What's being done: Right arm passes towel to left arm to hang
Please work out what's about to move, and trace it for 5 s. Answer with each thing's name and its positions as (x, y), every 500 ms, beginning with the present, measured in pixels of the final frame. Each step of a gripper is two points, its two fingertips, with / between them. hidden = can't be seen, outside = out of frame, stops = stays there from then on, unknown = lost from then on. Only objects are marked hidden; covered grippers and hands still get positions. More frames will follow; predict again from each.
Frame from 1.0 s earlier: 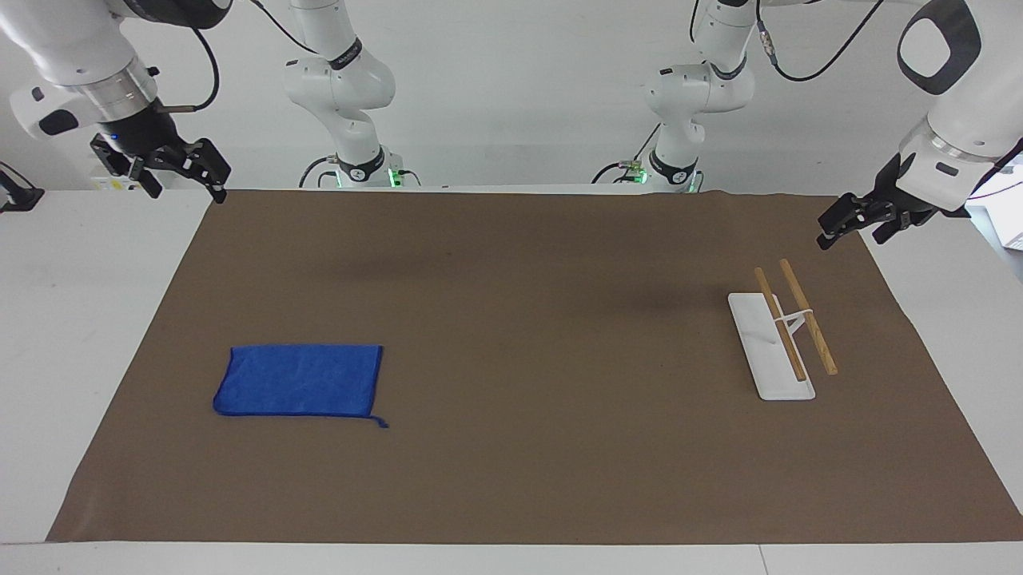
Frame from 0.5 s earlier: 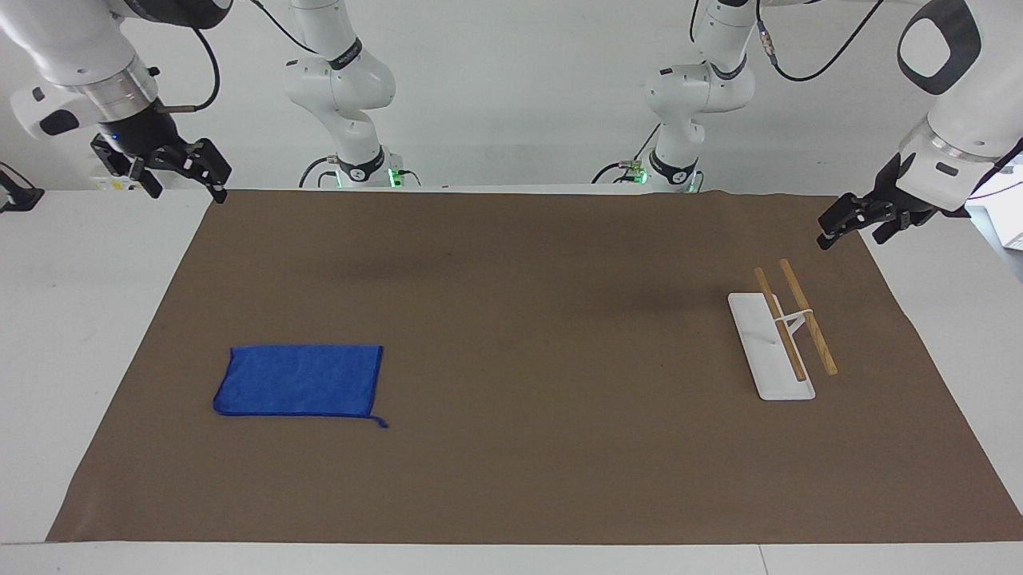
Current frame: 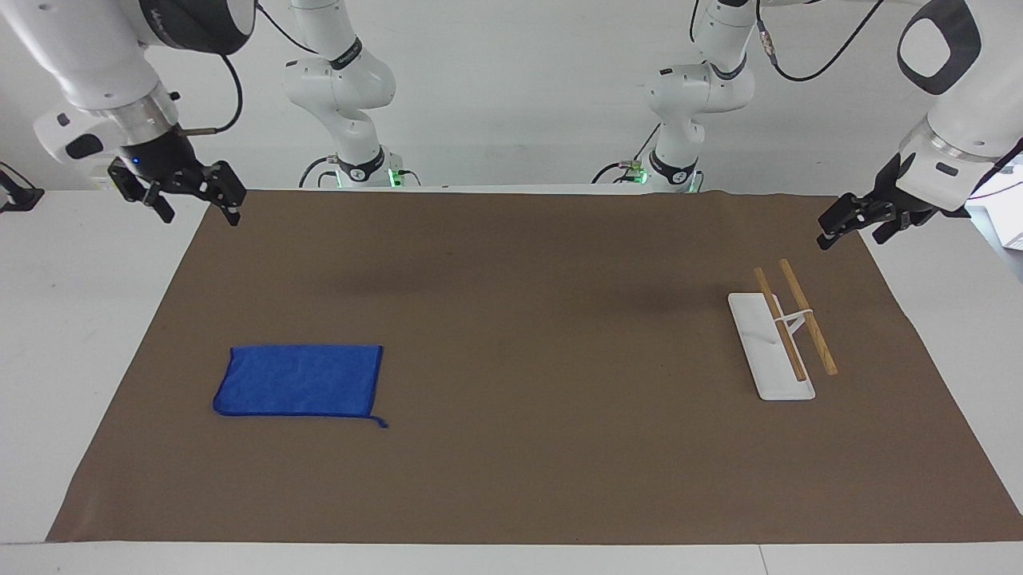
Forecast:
blue towel: (301, 380) (301, 380) (301, 380) (301, 380) (301, 380) (301, 379) (326, 375) (424, 348) (528, 302) (577, 293) (572, 295)
robot's left gripper: (826, 244)/(877, 238) (826, 244)/(877, 238) (826, 244)/(877, 238) (826, 244)/(877, 238) (826, 244)/(877, 238) (826, 244)/(877, 238) (825, 243)/(876, 238) (812, 256)/(856, 243) (684, 302)/(715, 277) (620, 316)/(633, 282) (609, 307)/(619, 279)
robot's right gripper: (176, 224)/(237, 226) (251, 350)/(304, 349) (277, 357)/(322, 355) (283, 363)/(324, 359) (287, 364)/(326, 360) (294, 364)/(319, 361) (317, 355)/(320, 355) (421, 319)/(424, 319) (529, 275)/(531, 276) (578, 265)/(580, 266) (574, 268)/(576, 269)

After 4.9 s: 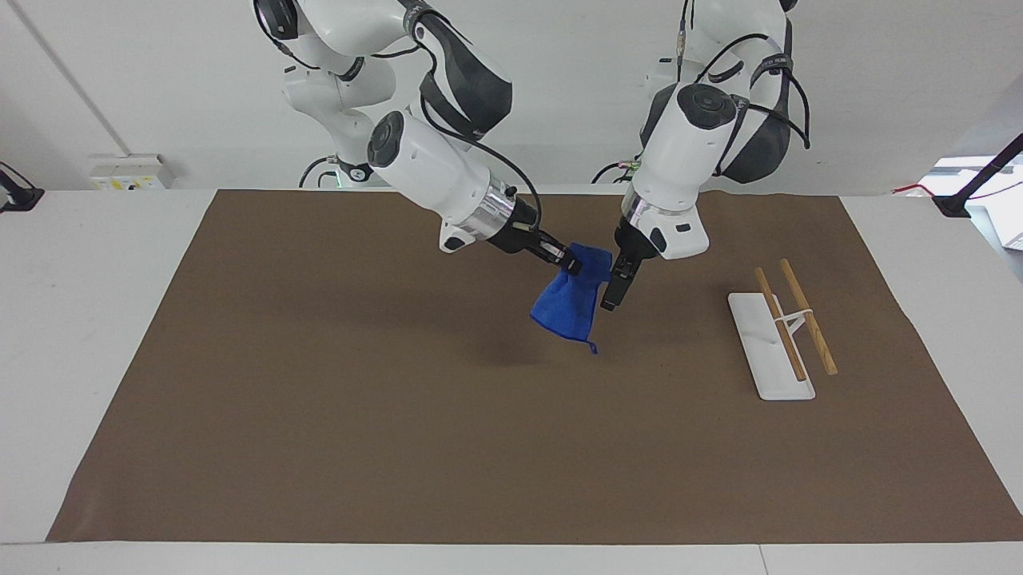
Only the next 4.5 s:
blue towel: (572, 295) (572, 295) (569, 294) (604, 317) (663, 328) (775, 342) (802, 343) (821, 338) (804, 348) (792, 356)
robot's left gripper: (608, 308)/(620, 276) (612, 297)/(613, 294) (612, 296)/(613, 295) (620, 296)/(620, 296) (716, 302)/(717, 302) (817, 314)/(817, 314) (884, 317)/(885, 316) (922, 312)/(922, 312) (877, 317)/(877, 317) (860, 299)/(863, 296)
robot's right gripper: (574, 268)/(576, 269) (574, 268)/(576, 269) (573, 268)/(578, 270) (528, 282)/(561, 290) (345, 338)/(396, 343) (215, 246)/(276, 256) (152, 201)/(218, 210) (173, 200)/(236, 205) (174, 190)/(234, 195) (181, 191)/(240, 194)

